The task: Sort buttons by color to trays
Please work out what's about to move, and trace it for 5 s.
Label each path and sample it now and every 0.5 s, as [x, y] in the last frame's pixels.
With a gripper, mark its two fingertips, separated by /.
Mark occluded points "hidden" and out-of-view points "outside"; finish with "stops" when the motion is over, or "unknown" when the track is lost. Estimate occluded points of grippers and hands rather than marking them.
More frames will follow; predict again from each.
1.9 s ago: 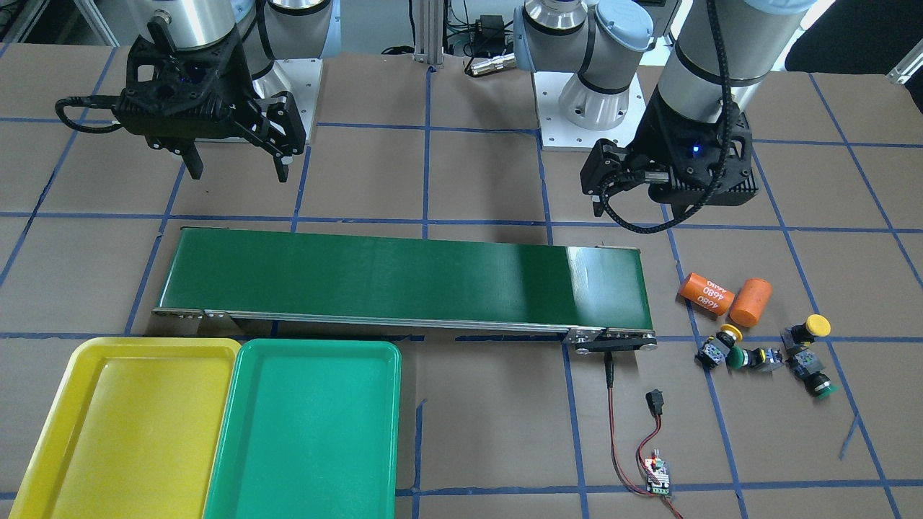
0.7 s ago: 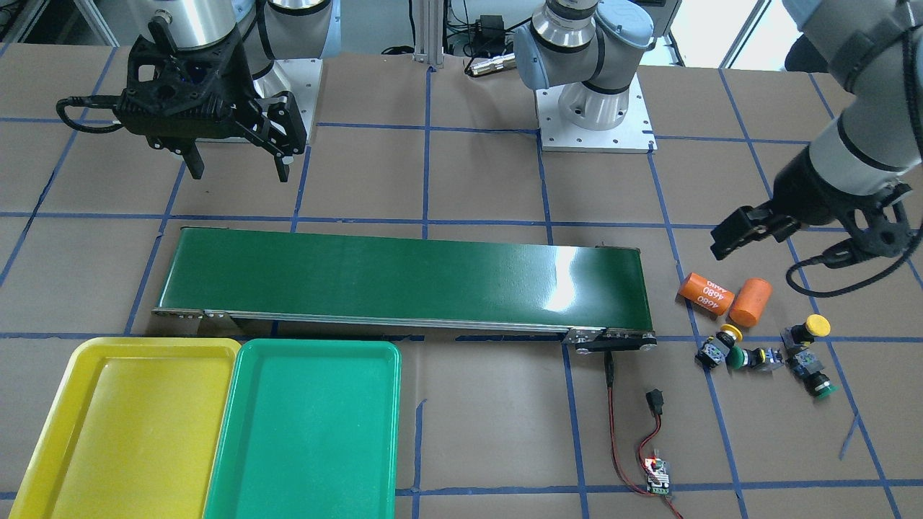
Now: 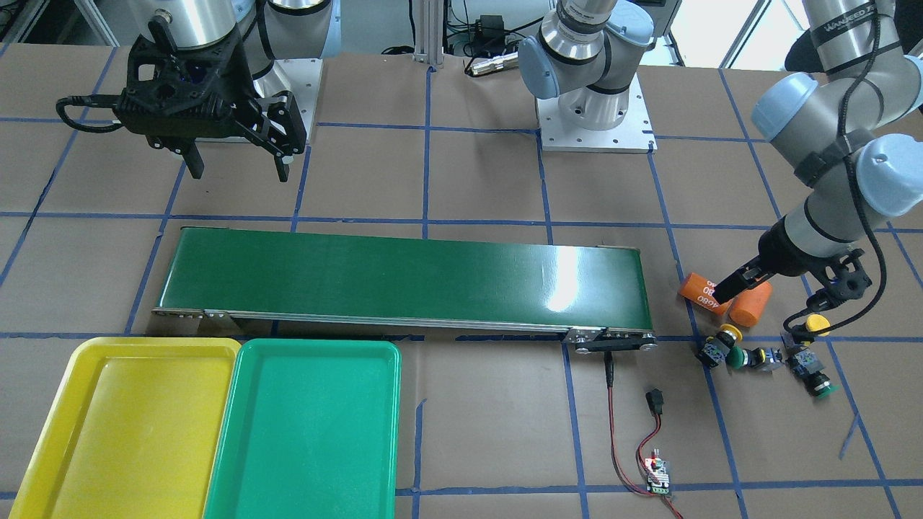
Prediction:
orange cylinder with white 4680 print: [707, 293] [706, 292] [706, 291] [705, 290] [660, 282] [625, 280] [609, 289] [595, 293] [585, 290] [575, 290] [565, 290]
robot's left gripper: [757, 275]/[718, 298] [733, 275]/[707, 304] [716, 283]/[697, 309] [707, 288]/[698, 306] [689, 280]/[681, 303] [624, 272]/[617, 297] [619, 273]/[610, 314] [683, 268]/[658, 304] [779, 281]/[739, 298] [794, 291]/[745, 285] [779, 298]/[733, 285]

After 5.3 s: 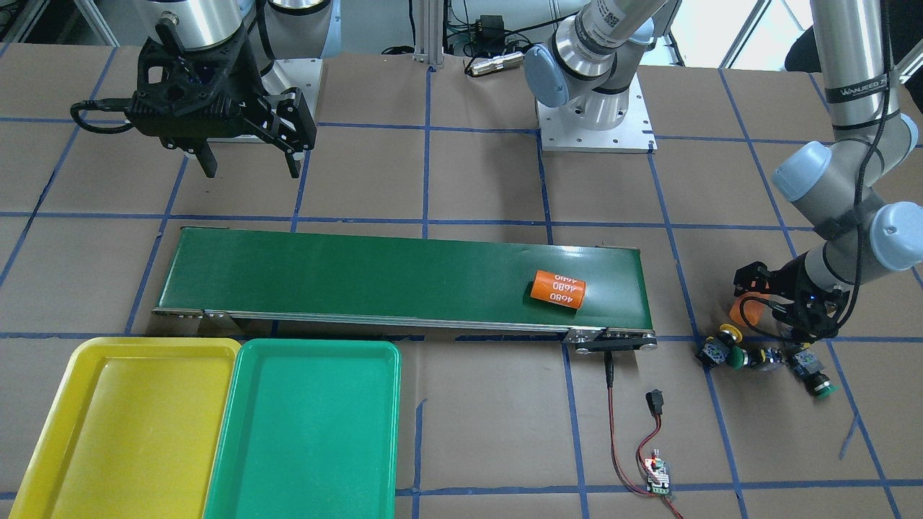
orange cylinder with white 4680 print: [558, 290] [549, 289] [540, 288] [530, 288] [520, 287] [510, 286] [500, 286] [490, 285] [482, 279] [473, 274] [464, 278]
plain orange cylinder: [750, 304] [751, 302] [747, 299] [682, 286] [625, 275] [611, 275] [597, 274] [584, 274] [576, 275] [567, 275] [558, 275]
robot's left gripper: [782, 310]/[736, 292] [770, 320]/[738, 305] [753, 306]/[729, 294] [686, 296]/[665, 275] [632, 293]/[618, 269] [616, 301]/[602, 275] [632, 305]/[604, 261] [687, 312]/[640, 275] [749, 304]/[693, 287] [824, 310]/[769, 307] [847, 306]/[800, 312]

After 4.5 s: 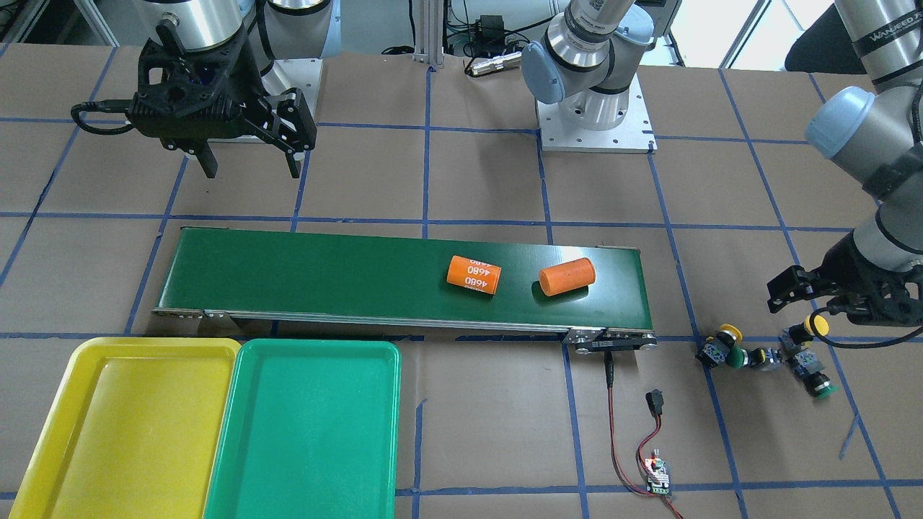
orange cylinder with white 4680 print: [473, 274] [464, 278] [454, 278] [444, 277] [434, 276] [425, 275] [415, 274] [404, 274] [393, 274] [383, 273] [372, 273]
plain orange cylinder: [567, 275] [558, 275] [548, 275] [539, 275] [529, 275] [520, 274] [509, 274] [499, 273] [488, 273] [478, 273] [467, 274]
yellow push button: [808, 332] [808, 332] [808, 332] [808, 332] [798, 323] [775, 305] [731, 291] [668, 284] [605, 276] [580, 275] [564, 277]
robot's left gripper: [825, 310]/[770, 308] [848, 306]/[801, 312] [839, 325]/[799, 335] [828, 327]/[792, 338] [812, 327]/[797, 332] [799, 309]/[784, 312] [702, 276]/[685, 275] [624, 265]/[607, 261] [602, 273]/[586, 268] [580, 278]/[566, 273] [580, 275]/[556, 265]
robot's right gripper: [293, 174]/[216, 175] [293, 174]/[216, 175] [291, 177]/[216, 177] [294, 189]/[225, 188] [308, 221]/[247, 220] [317, 258]/[258, 257] [316, 262]/[256, 261] [315, 259]/[255, 259] [321, 259]/[261, 262] [326, 259]/[270, 280] [307, 262]/[262, 297]

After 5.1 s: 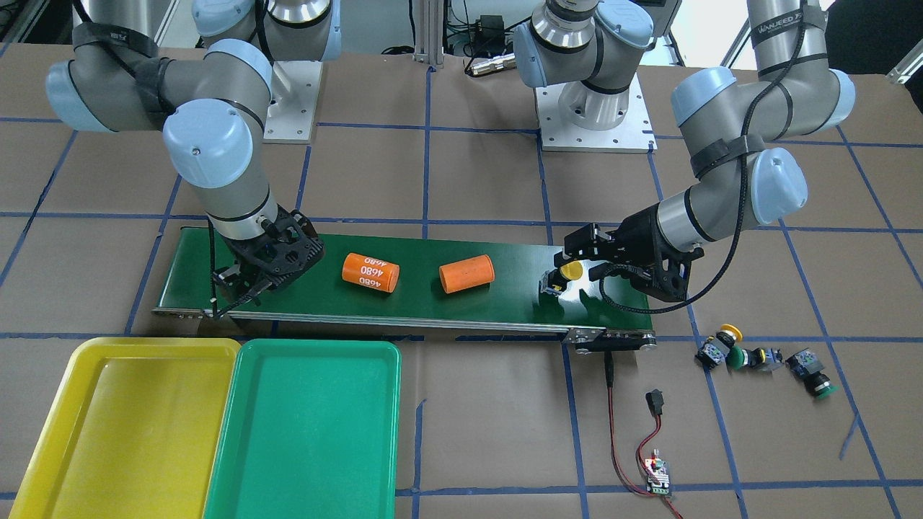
orange cylinder with white 4680 print: [371, 272] [360, 272] [350, 271] [339, 270] [329, 270] [318, 270] [308, 269] [299, 269] [289, 268] [280, 270] [272, 270]
plain orange cylinder: [466, 274] [456, 273] [446, 272] [436, 272] [425, 271] [416, 271] [406, 271] [396, 270] [386, 270] [377, 270] [366, 268]
yellow push button: [562, 277] [547, 276] [533, 275] [521, 275] [510, 274] [501, 274] [491, 274] [481, 273] [471, 272] [462, 272] [451, 271]
green push button: [812, 373] [812, 373] [812, 373] [812, 373] [812, 373] [812, 373] [806, 363] [796, 342] [780, 322] [676, 301] [605, 294]
robot's left gripper: [584, 275]/[556, 264] [614, 277]/[576, 263] [758, 299]/[704, 295] [874, 354]/[823, 362] [860, 380]/[817, 396] [840, 371]/[802, 387] [815, 366]/[788, 377] [829, 357]/[811, 364] [774, 316]/[755, 325] [666, 296]/[645, 305] [610, 289]/[587, 290]
robot's right gripper: [303, 262]/[258, 299] [272, 248]/[236, 288] [257, 242]/[228, 284] [257, 241]/[233, 285] [261, 241]/[237, 285] stops

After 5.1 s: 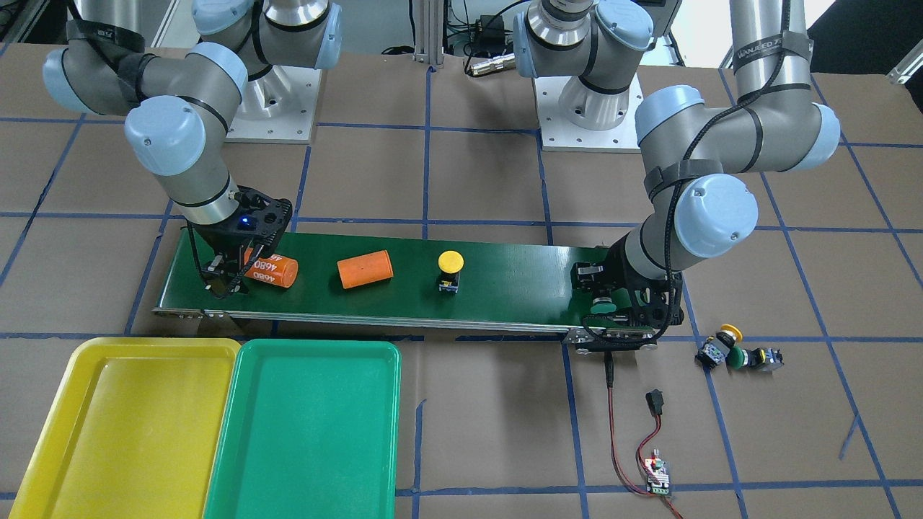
orange cylinder with white 4680 print: [271, 270] [262, 270] [251, 268] [240, 266] [229, 264] [218, 263] [206, 263] [195, 262] [185, 262] [175, 261] [160, 258]
plain orange cylinder: [365, 268] [355, 268] [346, 268] [336, 267] [326, 267] [317, 266] [308, 266] [299, 265] [291, 265] [280, 264] [271, 264]
yellow push button: [450, 271] [440, 271] [431, 271] [422, 270] [412, 270] [402, 269] [392, 269] [383, 268] [376, 268] [364, 267] [354, 266]
green push button: [596, 293] [584, 292] [574, 290] [565, 289] [556, 287] [547, 287] [538, 287] [530, 287] [521, 285] [510, 285] [500, 285]
robot's left gripper: [607, 287]/[584, 288] [607, 286]/[568, 286] [702, 319]/[648, 314] [769, 353]/[719, 331] [742, 358]/[699, 326] [734, 364]/[691, 332] [735, 366]/[691, 333] [738, 370]/[695, 335] [733, 373]/[691, 337] [724, 369]/[688, 337] [717, 364]/[696, 345]

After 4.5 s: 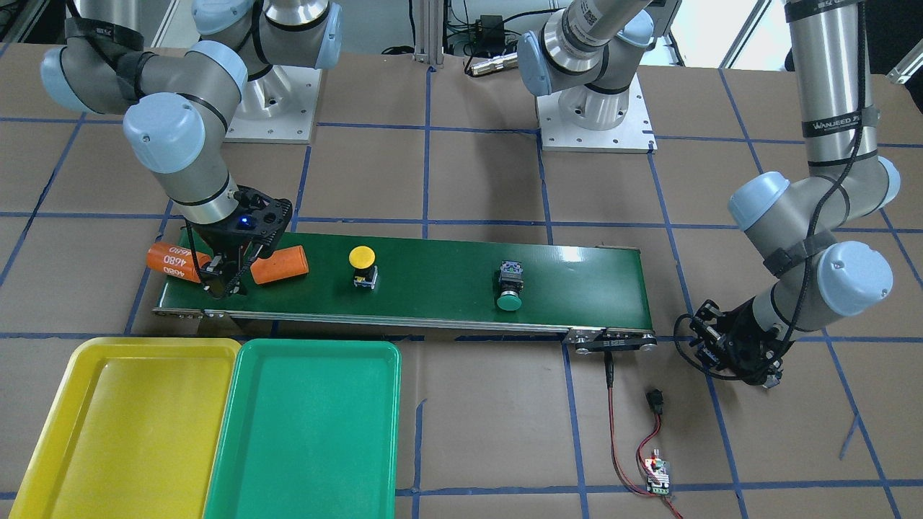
orange cylinder with white 4680 print: [175, 261] [160, 258] [145, 254] [130, 251] stops
plain orange cylinder: [280, 264] [271, 264] [263, 264] [254, 264] [242, 264] [230, 264] [219, 263] [209, 262] [198, 261] [189, 260] [181, 259]
yellow push button: [363, 267] [354, 266] [344, 266] [335, 265] [326, 265] [317, 265] [307, 265] [296, 265] [287, 265] [279, 265] [268, 266]
green push button: [509, 285] [500, 285] [491, 284] [482, 284] [473, 284] [464, 284] [454, 283] [445, 283] [435, 282] [424, 281] [417, 281]
yellow push button: [717, 345] [718, 337] [719, 329] [720, 322] [642, 301] [569, 281] [560, 282] [551, 282] [542, 283] [533, 283] [525, 282]
robot's left gripper: [723, 369]/[688, 338] [717, 364]/[696, 346] [724, 362]/[706, 346] [725, 342]/[703, 331] [630, 315]/[606, 312] [582, 299]/[560, 299] [596, 305]/[559, 307] [708, 324]/[658, 334] [764, 353]/[717, 368] [799, 373]/[745, 387] [821, 393]/[768, 407]
robot's right gripper: [265, 247]/[242, 291] [271, 246]/[249, 290] [272, 246]/[251, 290] [272, 246]/[251, 290] [272, 246]/[251, 290] [273, 246]/[251, 290] [273, 245]/[252, 290] [283, 247]/[261, 291] [284, 248]/[262, 292] [283, 249]/[264, 290] [267, 261]/[260, 282]

